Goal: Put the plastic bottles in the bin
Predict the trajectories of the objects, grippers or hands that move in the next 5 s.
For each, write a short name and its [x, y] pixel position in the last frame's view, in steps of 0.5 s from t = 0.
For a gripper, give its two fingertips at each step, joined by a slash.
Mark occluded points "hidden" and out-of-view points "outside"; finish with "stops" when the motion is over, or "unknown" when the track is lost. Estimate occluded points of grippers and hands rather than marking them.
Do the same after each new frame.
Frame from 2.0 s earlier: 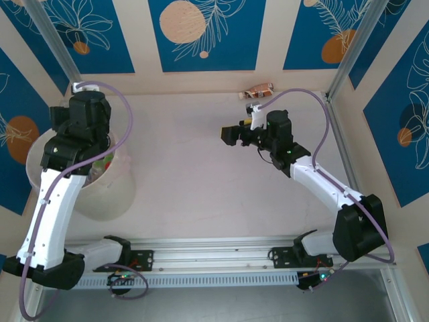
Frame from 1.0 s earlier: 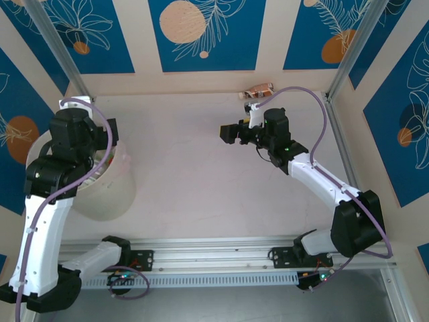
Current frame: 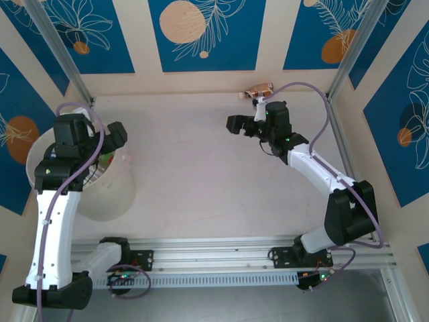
brown plastic bottle: [258, 91] [258, 91] [258, 91] [258, 91] [257, 91] [252, 95] [248, 98] [245, 105] [240, 124] [229, 147] [220, 156]
robot's left gripper: [90, 140]/[118, 129] [126, 112]/[150, 110] [175, 111]/[194, 114] [195, 125]/[214, 122] [199, 117]/[218, 116] [199, 119]/[219, 120] [198, 119]/[218, 121] [199, 124]/[218, 125] [201, 133]/[218, 134] [209, 137]/[221, 145] [225, 140]/[233, 151]
robot's right gripper: [229, 120]/[249, 120] [254, 106]/[273, 115] [268, 93]/[281, 106] [269, 86]/[275, 102] [266, 80]/[269, 94] [260, 81]/[263, 93] [256, 87]/[259, 95] [255, 96]/[258, 103] [252, 107]/[257, 111] [232, 132]/[237, 130] [222, 138]/[227, 136]

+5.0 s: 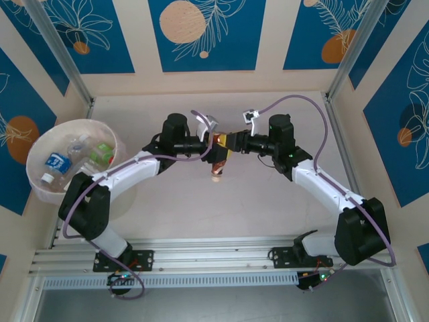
brown plastic bottle: [220, 156] [217, 152] [214, 149] [206, 146] [163, 122] [137, 124] [117, 135] [97, 145] stops
robot's left gripper: [225, 140]/[233, 151] [225, 138]/[232, 146] [219, 135]/[227, 141] [208, 132]/[218, 137] [162, 102]/[177, 108] [90, 100]/[108, 101] [83, 126]/[102, 122] [72, 116]/[104, 106] [93, 128]/[118, 115] [95, 109]/[124, 101] [171, 99]/[196, 107]
robot's right gripper: [222, 138]/[227, 136] [220, 136]/[227, 134] [229, 123]/[242, 124] [257, 122]/[273, 133] [259, 125]/[274, 139] [252, 122]/[266, 135] [250, 121]/[264, 135] [249, 120]/[263, 133] [249, 121]/[263, 134] [250, 121]/[264, 135] [264, 118]/[281, 130]

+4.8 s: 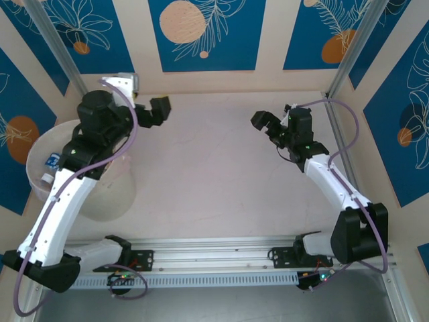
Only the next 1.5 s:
robot's left gripper: [138, 93]/[167, 97] [182, 132]/[205, 140] [158, 143]/[180, 150] [133, 151]/[157, 155]
robot's right gripper: [255, 118]/[270, 130] [279, 132]/[299, 141] [281, 148]/[302, 154] [273, 153]/[294, 154]

